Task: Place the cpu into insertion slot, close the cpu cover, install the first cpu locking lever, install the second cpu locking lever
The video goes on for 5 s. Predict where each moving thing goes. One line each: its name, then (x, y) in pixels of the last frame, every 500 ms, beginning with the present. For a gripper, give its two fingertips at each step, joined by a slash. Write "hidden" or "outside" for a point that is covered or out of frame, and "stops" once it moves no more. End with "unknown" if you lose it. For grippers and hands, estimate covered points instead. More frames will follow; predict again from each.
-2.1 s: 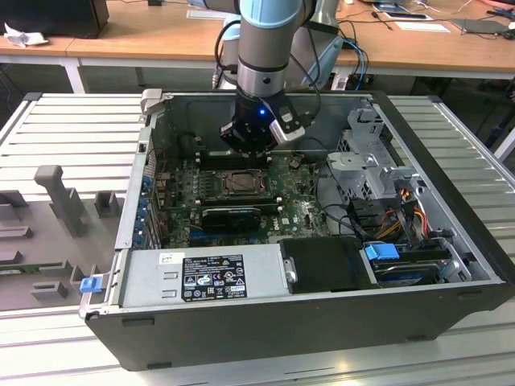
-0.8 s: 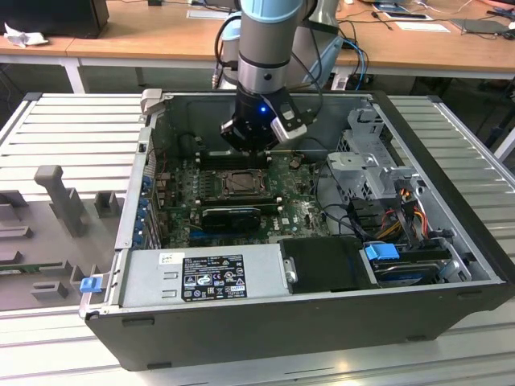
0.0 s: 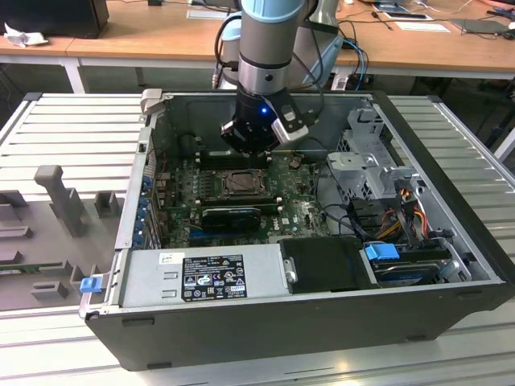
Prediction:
metal cpu locking lever: (262, 183) (262, 183) (262, 183) (262, 183) (262, 183) (262, 183) (258, 184) (254, 185) (249, 187) (246, 189) (244, 190)
gripper: (254, 175)/(254, 175) (255, 178)/(254, 178) (255, 176)/(255, 176) (256, 183)/(256, 183) (257, 188)/(257, 188) (257, 192)/(257, 192) (258, 199)/(258, 199) (247, 200)/(246, 200) (239, 201)/(238, 201) (234, 202)/(234, 202) (233, 205)/(233, 205)

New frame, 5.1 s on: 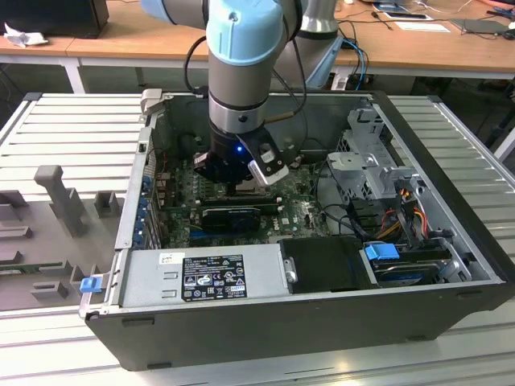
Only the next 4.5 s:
gripper: (233, 205)/(233, 205) (230, 206)/(229, 206) (225, 206)/(225, 206) stops

